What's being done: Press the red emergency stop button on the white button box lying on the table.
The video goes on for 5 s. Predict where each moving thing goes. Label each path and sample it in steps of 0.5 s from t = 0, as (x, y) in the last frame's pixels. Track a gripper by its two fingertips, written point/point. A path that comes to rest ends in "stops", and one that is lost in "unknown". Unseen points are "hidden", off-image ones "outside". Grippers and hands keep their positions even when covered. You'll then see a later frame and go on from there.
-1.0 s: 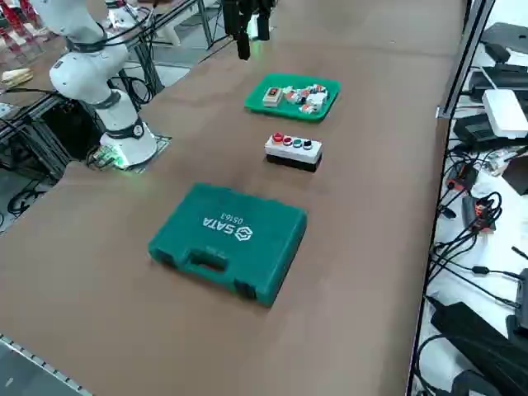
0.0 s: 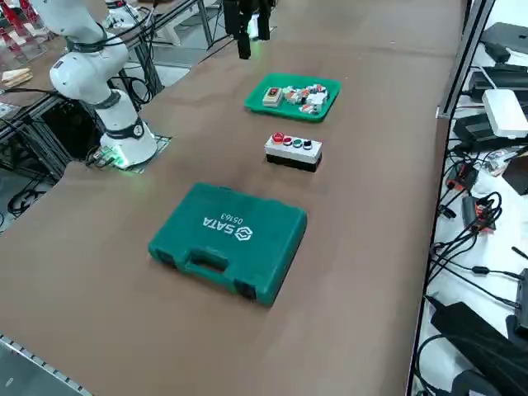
gripper: (244, 58)/(265, 39) (245, 61)/(265, 43) (254, 73)/(265, 63) (260, 67)/(260, 67) (262, 60)/(262, 60) (280, 92)/(280, 92) (280, 126)/(280, 126) (276, 135)/(276, 135) stops

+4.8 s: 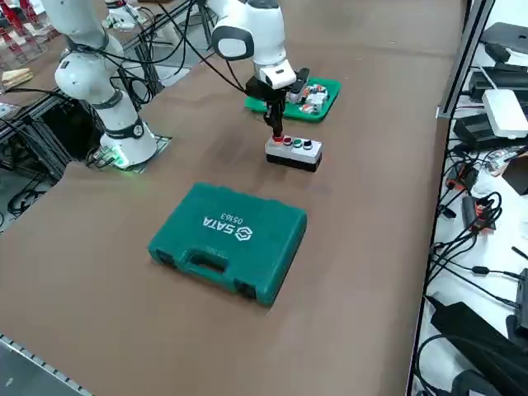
gripper: (278, 134)/(279, 134) (278, 136)/(278, 136) (278, 136)/(278, 136) (279, 137)/(279, 137) (279, 136)/(279, 136) (278, 121)/(278, 121) (271, 94)/(274, 90) (269, 90)/(282, 74) (268, 68)/(286, 51) (248, 54)/(268, 38) (234, 64)/(254, 46)

